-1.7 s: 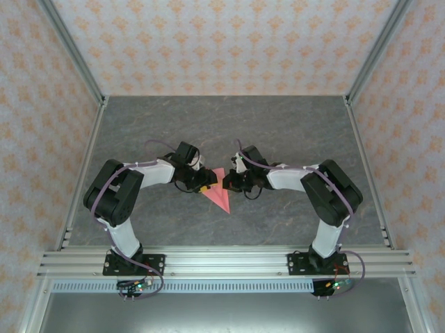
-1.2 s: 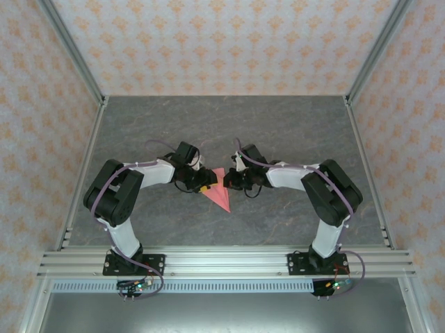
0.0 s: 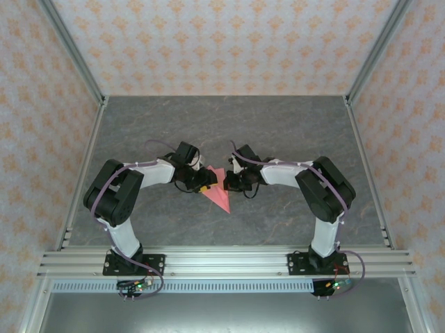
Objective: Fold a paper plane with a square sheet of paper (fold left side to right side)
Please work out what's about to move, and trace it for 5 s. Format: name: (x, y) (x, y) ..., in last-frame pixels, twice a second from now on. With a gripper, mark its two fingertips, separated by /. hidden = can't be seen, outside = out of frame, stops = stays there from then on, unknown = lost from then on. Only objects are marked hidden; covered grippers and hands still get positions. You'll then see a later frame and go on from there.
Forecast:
robot's left gripper: (209, 188)/(216, 184) (209, 188)/(216, 184) (209, 188)/(216, 184) (209, 188)/(216, 184) (215, 178)/(218, 176) (218, 180)/(220, 178) (217, 181)/(219, 180) stops
robot's right gripper: (226, 188)/(226, 188) (225, 188)/(225, 188) (226, 187)/(226, 187) (226, 188)/(227, 188) (226, 188)/(227, 188) (226, 189)/(227, 189) (227, 188)/(227, 188) (226, 188)/(227, 188) (224, 183)/(226, 183) (220, 198)/(221, 198) (221, 202)/(222, 203)

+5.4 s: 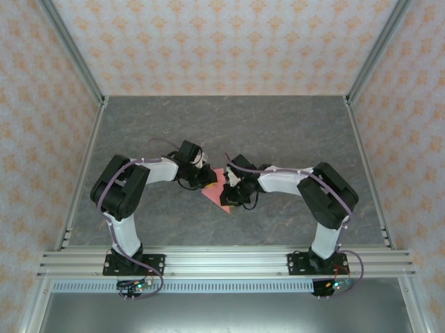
robot's left gripper: (215, 184)/(217, 183) (215, 184)/(217, 183) (215, 184)/(217, 183) (215, 184)/(217, 183) (215, 184)/(217, 183) (215, 185)/(217, 184) (216, 185)/(217, 185) (216, 185)/(217, 185) (216, 185)/(217, 184) (214, 181)/(217, 180) (223, 190)/(224, 189)
robot's right gripper: (222, 205)/(224, 205) (223, 205)/(224, 206) (224, 205)/(225, 205) (226, 206)/(227, 206) (227, 207)/(229, 207) (231, 211)/(232, 211) (236, 216)/(237, 216) (229, 207)/(230, 207) stops

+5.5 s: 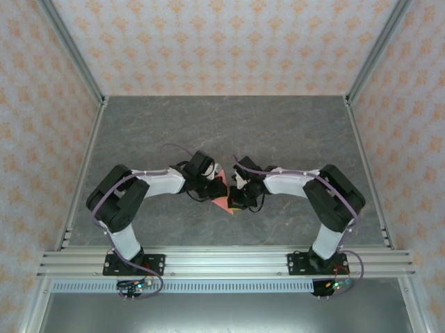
pink folded paper: (218, 189) (218, 189) (218, 189) (218, 189) (218, 189) (218, 188) (218, 188) (218, 188) (218, 183) (219, 162) (223, 151)
robot's left gripper: (227, 196)/(228, 196) (226, 198)/(227, 198) (222, 194)/(222, 194) (214, 184)/(214, 184) (206, 176)/(207, 176) (190, 158)/(192, 156) (196, 172)/(204, 168) (208, 180)/(216, 176) (218, 170)/(219, 170) (218, 135)/(218, 135) (220, 127)/(220, 127)
robot's right gripper: (231, 208)/(231, 208) (231, 208)/(231, 208) (231, 209)/(232, 209) (231, 209)/(231, 209) (231, 208)/(231, 208) (230, 208)/(230, 208) (231, 182)/(242, 183) (236, 175)/(250, 177) (243, 169)/(259, 178) (243, 159)/(251, 169) (230, 153)/(234, 160)

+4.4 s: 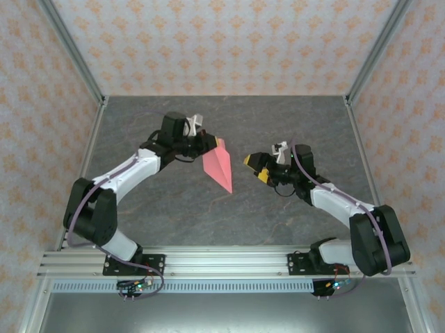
pink folded paper: (218, 164) (222, 153) (224, 149) (224, 150) (234, 154) (240, 160) (238, 171) (236, 180) (236, 181) stops
robot's left gripper: (218, 145)/(219, 144) (219, 128)/(219, 127) (221, 127)/(222, 126) (222, 129)/(222, 128) (195, 138)/(207, 135) (153, 145)/(169, 141) (138, 149)/(156, 143) (151, 154)/(169, 148) (197, 166)/(210, 160) (223, 167)/(231, 163) (227, 167)/(228, 167)
robot's right gripper: (245, 162)/(254, 173) (232, 152)/(237, 159) (229, 152)/(232, 158) (230, 156)/(231, 157) (238, 160)/(238, 160) (245, 164)/(246, 164) (240, 177)/(241, 176) (226, 193)/(238, 182) (249, 167)/(274, 167) (263, 165)/(280, 175) (254, 168)/(269, 177)

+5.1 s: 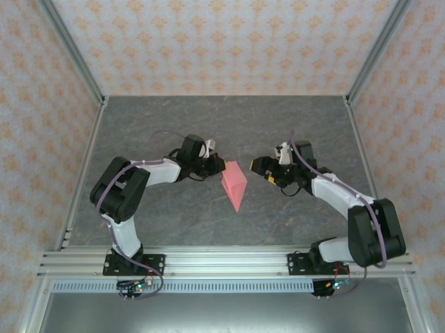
robot's left gripper: (226, 168)/(226, 167) (219, 166)/(219, 166) (220, 167)/(220, 167) (220, 169)/(220, 169) (211, 171)/(220, 170) (214, 185)/(227, 190) (224, 201)/(237, 207) (224, 203)/(235, 207) (224, 204)/(231, 206) (226, 204)/(230, 205) (222, 200)/(234, 205)
robot's right gripper: (251, 168)/(265, 176) (236, 169)/(244, 173) (233, 171)/(237, 173) (235, 174)/(237, 175) (239, 180)/(239, 181) stops

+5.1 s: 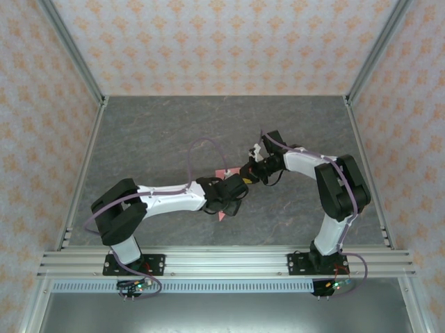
robot's left gripper: (222, 200)/(234, 205) (220, 202)/(229, 207) (223, 204)/(228, 206) (225, 206)/(228, 208) (227, 206)/(230, 208) (227, 207)/(229, 207) (228, 206)/(229, 206) (231, 206)/(232, 206) (230, 206)/(232, 206) (230, 206)/(233, 206) (227, 203)/(234, 203)
robot's right gripper: (238, 180)/(238, 180) (237, 181)/(237, 181) (237, 181)/(237, 181) (238, 182)/(238, 182) (239, 183)/(239, 183) (247, 165)/(253, 169) (251, 184)/(258, 188) (232, 192)/(240, 194) (230, 189)/(236, 191) stops

